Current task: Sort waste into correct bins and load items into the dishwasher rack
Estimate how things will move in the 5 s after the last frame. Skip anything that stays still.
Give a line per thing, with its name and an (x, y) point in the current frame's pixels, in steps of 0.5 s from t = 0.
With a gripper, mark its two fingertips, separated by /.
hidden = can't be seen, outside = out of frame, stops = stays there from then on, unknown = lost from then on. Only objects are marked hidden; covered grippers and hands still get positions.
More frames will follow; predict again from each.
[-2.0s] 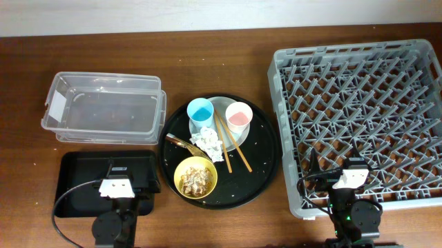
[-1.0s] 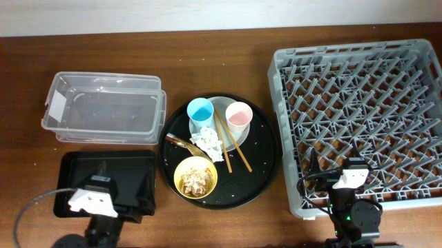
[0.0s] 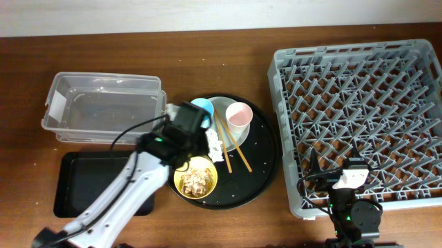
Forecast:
crumpled white napkin: (208, 143) hidden hidden hidden hidden (135, 121) stops
gold coffee wrapper: hidden hidden hidden (188, 147) (188, 147) (188, 147) (180, 136) (138, 112) (125, 106) (115, 102) (115, 102)
robot's left gripper: (187, 142)/(199, 139) (194, 138)/(224, 144) (208, 141)/(208, 141) (144, 104)/(144, 104) (125, 105)/(149, 98) (173, 154)/(182, 148) (184, 148)/(184, 148) (132, 107)/(132, 107) (109, 107)/(127, 83) (190, 173)/(222, 170) (196, 175)/(229, 176)

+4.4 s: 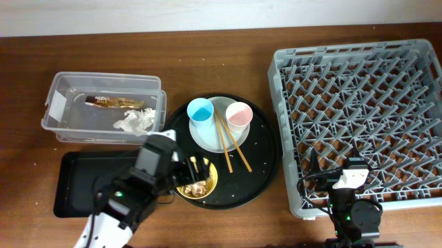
yellow bowl: (195, 178) (195, 178) (195, 178) (195, 178) (195, 178) (188, 176) (148, 168) (115, 166) (99, 171) (98, 169) (105, 165)
robot's left gripper: (177, 165)/(208, 157) (197, 177)/(230, 178) (207, 170)/(240, 173) (215, 175)/(226, 176) (214, 179)/(219, 180) (215, 179)/(215, 179) (158, 147)/(158, 147) (116, 160)/(116, 160) (98, 161)/(98, 161) (95, 157)/(95, 157) (98, 157)/(98, 157)

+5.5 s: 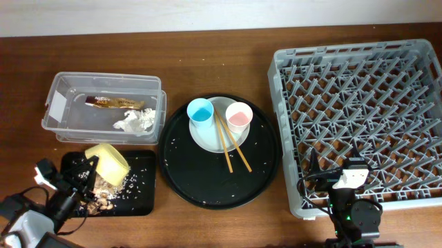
yellow bowl: (108, 164) (108, 165) (153, 163) (206, 174) stops
blue cup: (200, 113) (200, 113) (200, 113) (200, 113) (200, 113) (200, 113) (210, 120) (225, 131) (240, 143) (258, 153) (268, 153)
robot's left gripper: (97, 157)/(97, 157) (98, 157)/(98, 157) (166, 156)/(166, 156) (221, 173)/(226, 173) (182, 112)/(197, 109) (187, 117)/(195, 115) (191, 97)/(191, 97) (193, 107)/(193, 107) (230, 135)/(230, 135) (255, 149)/(255, 149) (262, 151)/(262, 151)
robot's right gripper: (314, 149)/(351, 148) (314, 149)/(351, 148) (314, 149)/(351, 149) (314, 149)/(351, 148) (314, 149)/(351, 148) (314, 149)/(351, 148) (314, 149)/(351, 148) (295, 169)/(326, 149) (277, 194)/(281, 155) (274, 178)/(277, 142) (271, 183)/(270, 154)

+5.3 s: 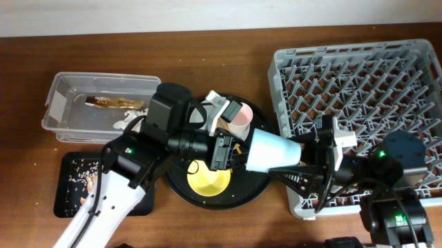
blue cup: (272, 152) (293, 116) (307, 88) (298, 102) stops
pink cup: (239, 116) (239, 116) (239, 116) (239, 116) (239, 116) (237, 116) hidden hidden (312, 84) (322, 97) (333, 109)
robot's left gripper: (257, 153)/(260, 156) (208, 121)/(227, 123) (176, 132)/(210, 129) (176, 132)/(210, 129) (129, 125)/(159, 108) (109, 132)/(137, 110) stops
robot's right gripper: (270, 170)/(272, 148) (269, 139)/(278, 124) (300, 91)/(318, 91) (290, 100)/(320, 98) (227, 126)/(248, 115) (226, 122)/(227, 121) (225, 122)/(237, 115) (236, 103)/(237, 103) (320, 81)/(320, 81) (337, 95)/(336, 97) (372, 100)/(378, 107)

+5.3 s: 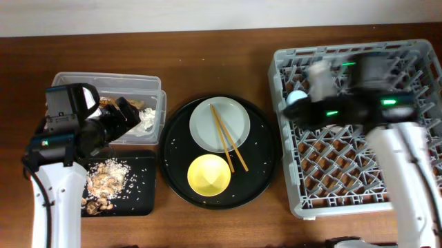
wooden chopstick: (230, 138) (230, 138) (230, 138) (237, 134) (257, 125) (294, 132) (313, 136) stops
wooden chopstick: (222, 140) (222, 140) (222, 140) (222, 140) (220, 140) (220, 141) (220, 141) (220, 141) (242, 133) (316, 107) (322, 114)
robot's right gripper: (284, 114)/(295, 110) (233, 137)/(244, 129) (229, 137)/(239, 129) (230, 143)/(238, 137) (238, 132)/(238, 132) (320, 113)/(321, 113) (282, 116)/(294, 114) (214, 137)/(225, 129) (221, 138)/(222, 138) (322, 105)/(323, 105) (315, 106)/(319, 106)

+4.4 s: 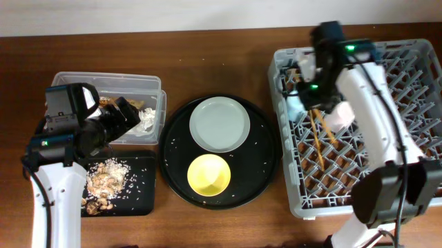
yellow bowl: (209, 175) (209, 175) (209, 175) (209, 175) (209, 175) hidden (258, 147) (300, 150) (332, 166) (343, 180) (344, 182)
wooden chopstick: (314, 107) (325, 107) (314, 135) stops
robot's right gripper: (307, 103)/(308, 103) (319, 104)/(320, 104) (283, 116)/(287, 116) (186, 190)/(195, 182) (187, 187)/(199, 177) (202, 188)/(202, 188) (245, 148)/(245, 148) (308, 146)/(308, 146) (347, 145)/(348, 150) (375, 120)/(378, 133) (333, 160)/(342, 164)

